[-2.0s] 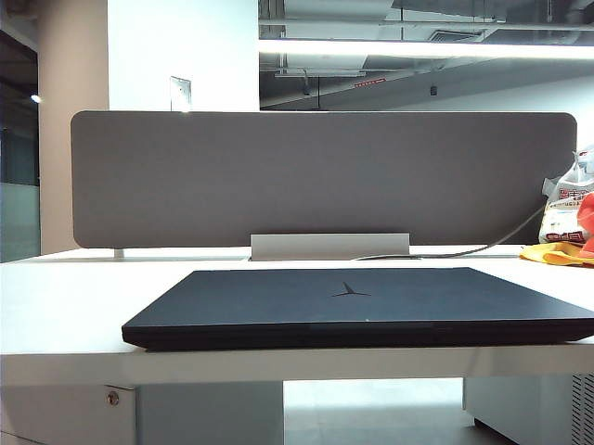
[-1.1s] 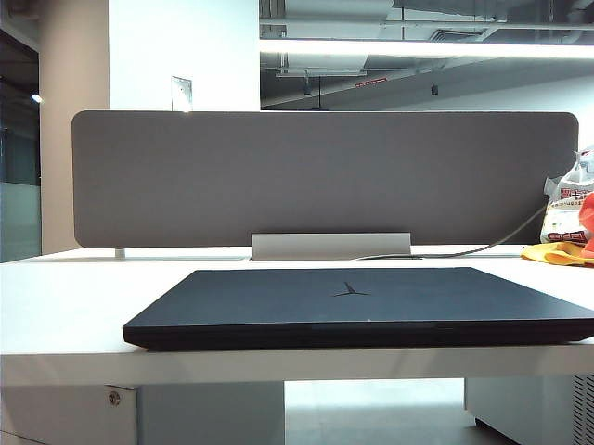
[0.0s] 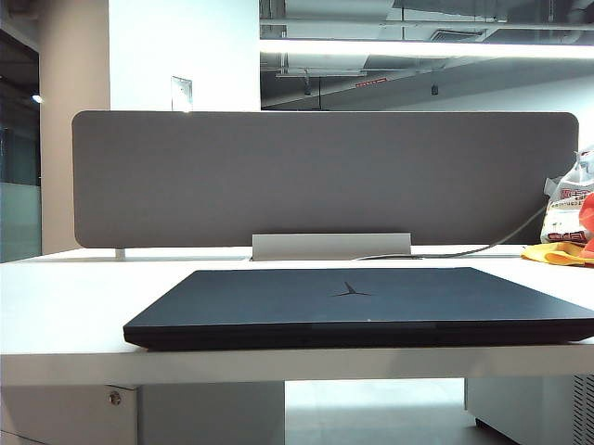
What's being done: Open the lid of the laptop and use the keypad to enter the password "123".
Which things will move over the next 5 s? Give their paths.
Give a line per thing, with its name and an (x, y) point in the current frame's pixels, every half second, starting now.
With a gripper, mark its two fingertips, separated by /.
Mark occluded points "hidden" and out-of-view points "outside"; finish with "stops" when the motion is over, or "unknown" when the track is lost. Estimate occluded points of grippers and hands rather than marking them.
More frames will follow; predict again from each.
black laptop: (355, 309) (355, 309) (355, 309) (355, 309) (355, 309) (355, 309) (355, 309) (354, 309) (352, 307) (348, 269) (344, 240)
robot's right gripper: outside outside (519, 158)/(546, 192) (395, 247)/(432, 288) (343, 293)/(381, 338) (327, 297)/(363, 339) (347, 312)/(380, 346) (345, 309)/(367, 336) (334, 286)/(346, 300) (313, 192)/(313, 192) (349, 118)/(349, 118)

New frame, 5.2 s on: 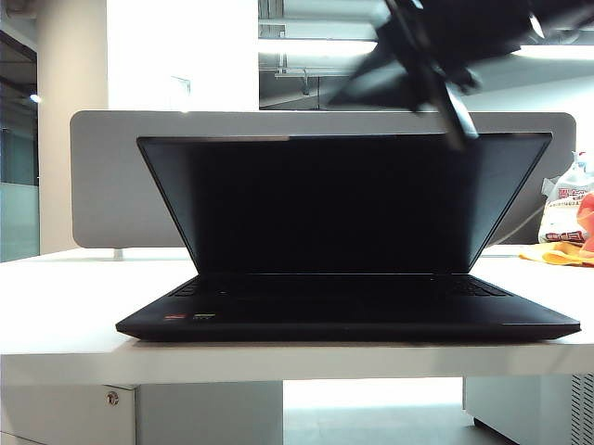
black laptop: (343, 237) (343, 237) (344, 236) (344, 233) (343, 219) stops
robot's right gripper: (311, 100)/(311, 100) (371, 214)/(371, 214) (407, 232)/(407, 232) (395, 208)/(395, 208) (398, 155)/(398, 155) (379, 151)/(379, 151) (375, 148)/(375, 148) (396, 123)/(396, 123) (412, 114)/(412, 114) (407, 95)/(407, 95) (403, 114)/(403, 114)

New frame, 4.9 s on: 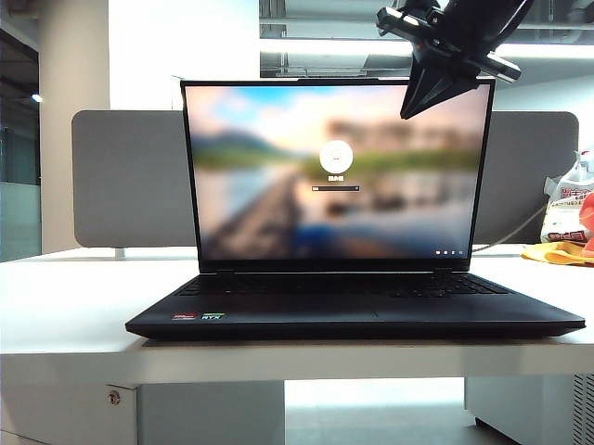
robot's right gripper: (403, 115)/(403, 115) (394, 69)/(394, 69) (393, 67)/(393, 67) (422, 51)/(422, 51) (450, 139)/(450, 139) (444, 180)/(444, 180) (448, 258)/(448, 258) (439, 270)/(439, 270) (442, 286)/(442, 286) (448, 265)/(448, 265) (459, 283)/(459, 283)

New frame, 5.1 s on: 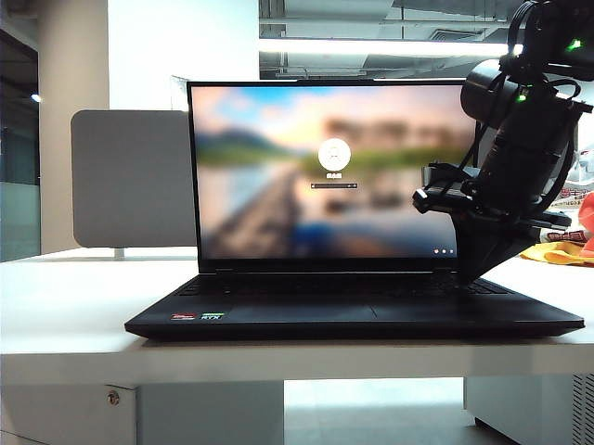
robot's right gripper: (459, 283)/(459, 283) (455, 288)/(455, 288) (470, 274)/(470, 274) (476, 275)/(476, 275) (474, 287)/(474, 287) (475, 280)/(475, 280) (514, 200)/(514, 200) (585, 149)/(585, 149) stops

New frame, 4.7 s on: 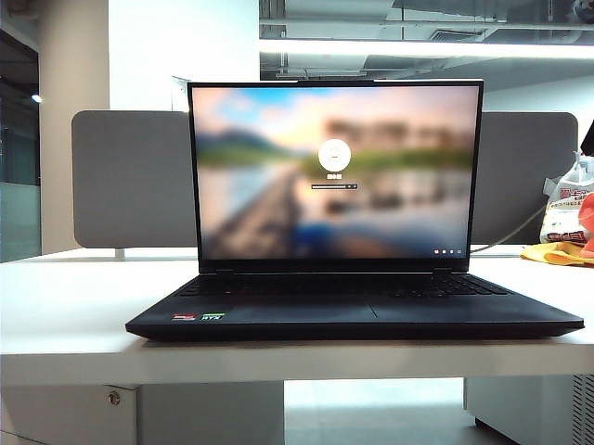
robot's right gripper: (588, 147)/(588, 147) (589, 147)/(589, 147) (589, 147)/(589, 147) (589, 147)/(589, 147) (586, 142)/(586, 142) outside outside outside stops

